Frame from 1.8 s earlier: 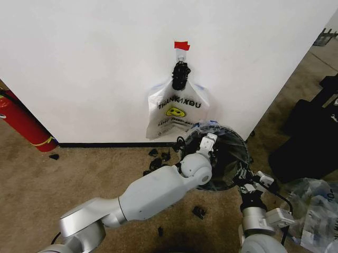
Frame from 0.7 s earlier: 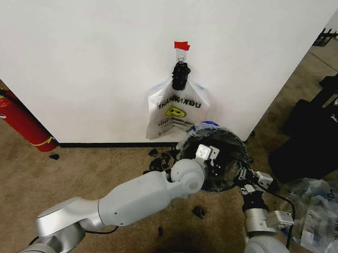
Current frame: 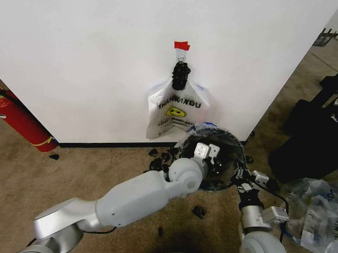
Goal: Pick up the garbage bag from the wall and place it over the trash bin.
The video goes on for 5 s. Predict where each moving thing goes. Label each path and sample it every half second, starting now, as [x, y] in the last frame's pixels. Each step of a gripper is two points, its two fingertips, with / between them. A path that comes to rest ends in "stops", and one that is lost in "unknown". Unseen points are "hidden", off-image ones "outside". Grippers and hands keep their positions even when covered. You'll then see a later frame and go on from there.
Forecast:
red and blue trash bin: [212, 158] [213, 161] [214, 166] [211, 168] [208, 169] [208, 168] [209, 167] [209, 166] [210, 165] [211, 168] [212, 169]
translucent plastic garbage bag: [211, 159] [212, 160] [213, 164] [211, 165] [210, 166] [210, 165] [210, 164] [210, 163] [212, 162] [215, 164] [216, 165]
robot's left gripper: [218, 159]/[218, 159] [219, 159]/[231, 165] [185, 136]/[207, 142] [175, 144]/[193, 146] [174, 147]/[190, 148] [178, 143]/[184, 143] [178, 143]/[179, 143] [178, 144]/[180, 144] [158, 147]/[169, 146] [155, 172]/[171, 172] [163, 179]/[182, 186]
robot's right gripper: [238, 157]/[238, 157] [238, 160]/[238, 160] [237, 165]/[237, 165] [233, 170]/[233, 170] [231, 170]/[231, 169] [231, 168]/[231, 168] [232, 168]/[232, 168] [232, 167]/[232, 167] [233, 168]/[233, 168] [235, 173]/[235, 173] [235, 175]/[235, 175]

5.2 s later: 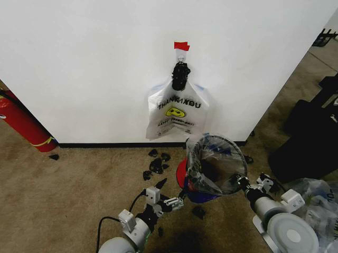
red and blue trash bin: [212, 169] [211, 168] [210, 166] [214, 165] [215, 168] [211, 168] [207, 173] [204, 179] [203, 180] [203, 182] [201, 180]
translucent plastic garbage bag: [216, 165] [215, 163] [214, 162] [218, 160] [219, 163] [209, 168] [206, 174] [202, 180] stops
robot's left gripper: [167, 180]/[186, 187] [173, 183]/[192, 189] [170, 183]/[188, 187] [166, 185]/[186, 192] [161, 176]/[181, 181] [153, 152]/[172, 154] [151, 139]/[168, 142] [154, 142]/[170, 147] [160, 144]/[176, 149] [164, 148]/[179, 153] [161, 145]/[176, 149]
robot's right gripper: [236, 174]/[236, 174] [235, 173]/[235, 172] [235, 171]/[235, 171] [239, 169]/[239, 169] [239, 169]/[239, 169] [233, 156]/[233, 156] [226, 159]/[226, 159] [223, 161]/[223, 161] stops

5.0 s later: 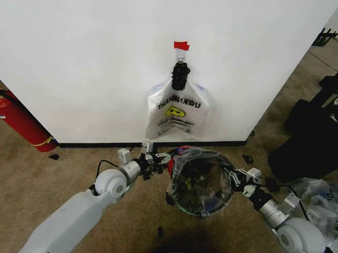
red and blue trash bin: [201, 180] [201, 180] [202, 180] [202, 181] [199, 184] [196, 186] [193, 185] stops
translucent plastic garbage bag: [200, 182] [201, 180] [201, 178] [202, 176] [200, 180] [196, 182] [192, 180] stops
robot's left gripper: [161, 145]/[176, 149] [161, 143]/[177, 149] [142, 130]/[162, 134] [105, 140]/[126, 139] [94, 155]/[117, 152] [94, 155]/[117, 152] [89, 153]/[112, 150] [93, 156]/[116, 152] [96, 155]/[119, 152] [104, 155]/[128, 153] [104, 153]/[131, 154]
robot's right gripper: [221, 162]/[221, 162] [222, 161]/[222, 161] [226, 167]/[226, 167] [226, 170]/[226, 170] [222, 177]/[222, 177] [214, 172]/[214, 172] [214, 173]/[209, 171] [227, 170]/[212, 166] [238, 158]/[220, 156] [266, 167]/[239, 165] [282, 173]/[251, 168]

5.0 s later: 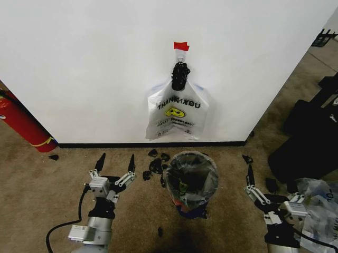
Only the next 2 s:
robot's left gripper: [104, 153]/[131, 154] [104, 155]/[130, 156] [107, 157]/[133, 157] [109, 155]/[135, 156] [112, 154]/[138, 155]
robot's right gripper: [282, 173]/[251, 168] [282, 168]/[251, 165] [284, 168]/[252, 165] [289, 167]/[256, 163] [295, 165]/[259, 162]

